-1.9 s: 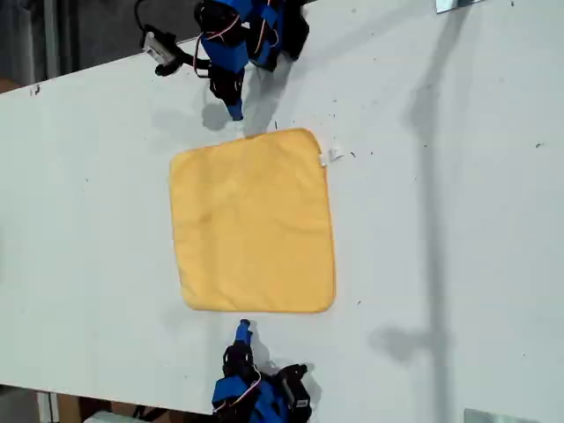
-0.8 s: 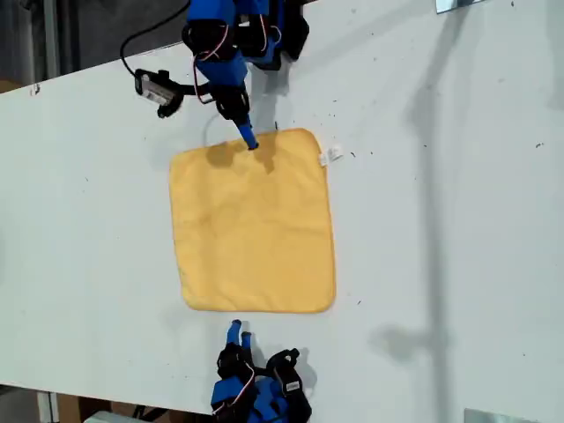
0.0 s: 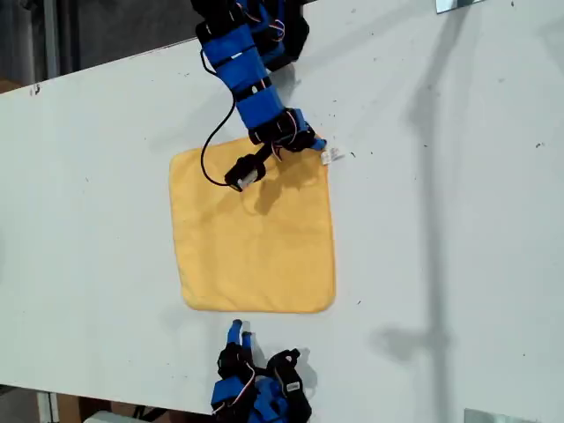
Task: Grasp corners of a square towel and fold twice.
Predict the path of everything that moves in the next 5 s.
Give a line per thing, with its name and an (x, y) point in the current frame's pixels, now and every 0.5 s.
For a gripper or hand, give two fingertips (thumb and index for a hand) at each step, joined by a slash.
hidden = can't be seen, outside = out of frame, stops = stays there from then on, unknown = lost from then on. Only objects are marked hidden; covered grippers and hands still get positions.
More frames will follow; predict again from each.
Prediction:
yellow towel: (254, 224) (254, 224) (253, 224) (253, 225) (252, 225) (250, 225) (241, 226) (213, 229) (172, 230) (169, 232) (176, 230)
left gripper: (324, 145)/(316, 145) (319, 154)/(313, 150) (315, 153)/(311, 149) (311, 152)/(309, 148) (311, 151)/(309, 148) (310, 151)/(308, 147) (282, 152)/(281, 148) (187, 165)/(189, 162) (129, 168)/(132, 166) (133, 169)/(136, 167) (145, 162)/(148, 159)
right gripper: (238, 321)/(247, 333) (238, 320)/(248, 332) (267, 314)/(276, 329) (298, 307)/(306, 326) (311, 303)/(316, 316) (323, 300)/(325, 306) (292, 296)/(293, 302) (197, 299)/(198, 306) (134, 312)/(136, 318) (133, 310)/(135, 315) (152, 308)/(154, 313)
hand on the left: outside outside outside outside outside outside outside outside (476, 56)/(467, 42) (483, 61)/(473, 43) (531, 43)/(531, 27)
hand on the right: outside outside outside outside outside outside outside outside (494, 368)/(493, 389) (504, 358)/(505, 383) outside

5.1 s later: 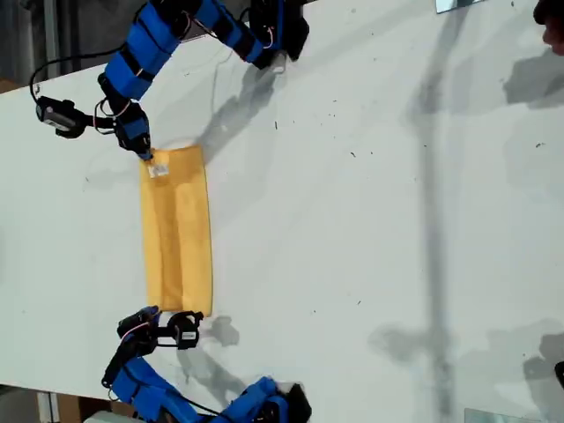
yellow towel: (177, 230) (185, 229) (187, 229) (187, 229) (188, 230) (188, 230) (188, 231) (187, 223) (185, 199) (183, 187) (179, 202)
left gripper: (147, 160)/(151, 157) (165, 160)/(167, 156) (179, 166)/(182, 160) (179, 172)/(181, 152) (171, 164)/(173, 143) (176, 166)/(178, 141) (181, 167)/(183, 139) (183, 159)/(184, 135) (181, 133)/(181, 120) (173, 124)/(174, 112) (155, 166)/(155, 153)
right gripper: (157, 308)/(159, 313) (172, 306)/(175, 311) (178, 307)/(181, 312) (176, 293)/(183, 309) (172, 297)/(180, 313) (180, 318)/(191, 330) (189, 339)/(202, 347) (204, 345)/(218, 352) (225, 331)/(237, 340) (231, 329)/(241, 338) (231, 329)/(241, 338)
hand on the left: (546, 37)/(549, 21) outside outside outside outside outside outside (545, 48)/(537, 28) (547, 27)/(539, 6) (554, 22)/(555, 7) (556, 73)/(549, 43)

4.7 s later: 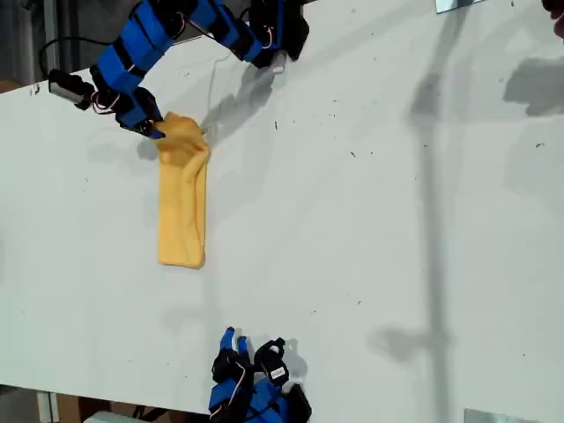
yellow towel: (182, 191) (176, 210) (176, 222) (181, 226) (184, 226) (184, 226) (184, 226) (184, 226) (185, 226) (197, 227) (260, 227)
left gripper: (163, 137)/(162, 123) (147, 192)/(148, 179) (152, 230)/(153, 216) (162, 247)/(161, 230) (161, 252)/(160, 232) (209, 195)/(203, 179) (223, 143)/(220, 129) (192, 183)/(190, 170) (164, 230)/(161, 218) (198, 230)/(188, 220) (262, 232)/(248, 222)
hand on the left: (557, 31)/(552, 12) (555, 109)/(547, 69) (547, 161)/(538, 116) (545, 176)/(534, 143) outside outside outside outside (514, 158)/(482, 135) outside outside

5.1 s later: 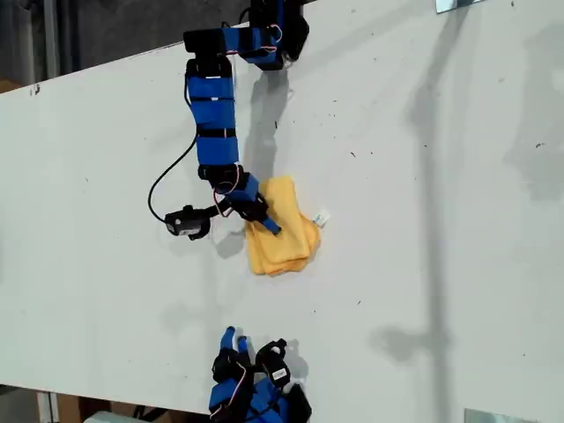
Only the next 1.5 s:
left gripper: (279, 233)/(264, 222) (191, 203)/(186, 189) (216, 128)/(216, 121) (226, 128)/(226, 123)

